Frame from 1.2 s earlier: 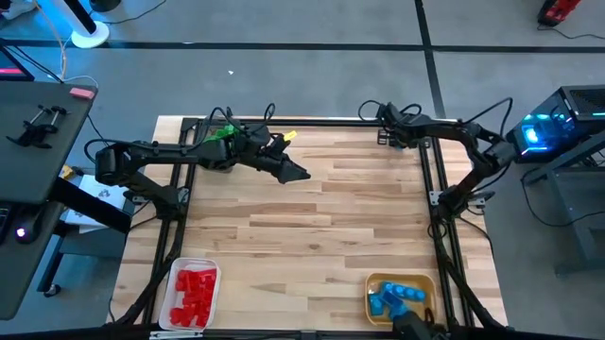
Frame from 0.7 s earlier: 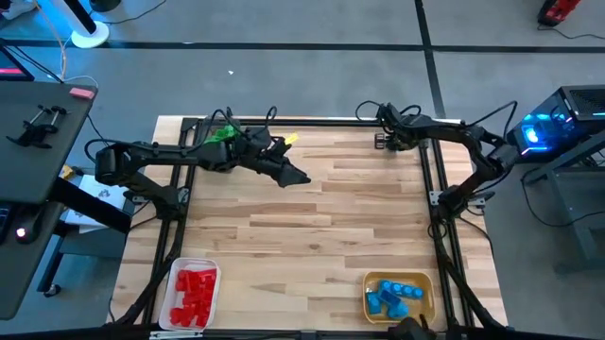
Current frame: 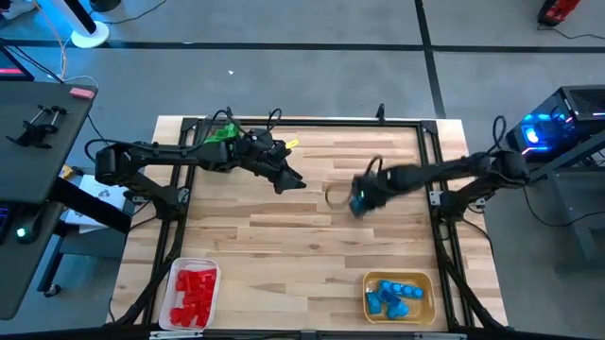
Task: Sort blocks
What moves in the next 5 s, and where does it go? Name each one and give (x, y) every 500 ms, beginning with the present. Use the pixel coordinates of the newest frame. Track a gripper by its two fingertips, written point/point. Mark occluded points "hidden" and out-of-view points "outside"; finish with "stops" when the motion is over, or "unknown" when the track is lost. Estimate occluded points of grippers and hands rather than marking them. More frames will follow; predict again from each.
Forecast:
blue toy block: (357, 204) (383, 258) (409, 313) (417, 306) (411, 305) stops
robot's left gripper: (302, 179)/(306, 186) (303, 177)/(305, 185) (302, 172)/(305, 180) (307, 167)/(309, 175) (299, 151)/(297, 159) (271, 179)/(270, 181) (254, 183)/(254, 183) (255, 180)/(255, 180) (256, 182)/(256, 182) stops
robot's right gripper: (366, 203)/(366, 203) (374, 264)/(374, 264) (418, 311)/(418, 311) (429, 308)/(433, 302) (409, 292)/(412, 285) (362, 201)/(362, 201) (369, 194)/(369, 194) (383, 191)/(383, 191) (384, 204)/(384, 204) (374, 222)/(374, 222) (382, 214)/(382, 214)

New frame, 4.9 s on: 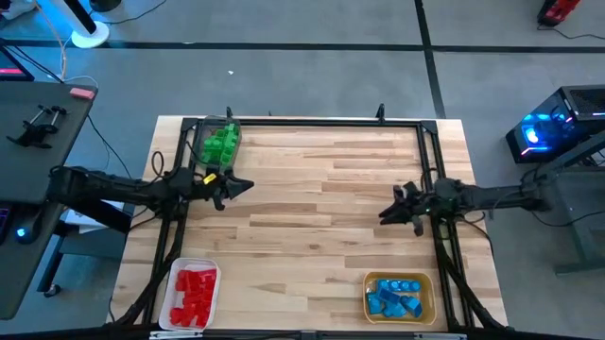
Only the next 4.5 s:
robot's left gripper: (255, 185)/(255, 185) (233, 177)/(233, 177) (228, 178)/(228, 178) (238, 191)/(238, 191) stops

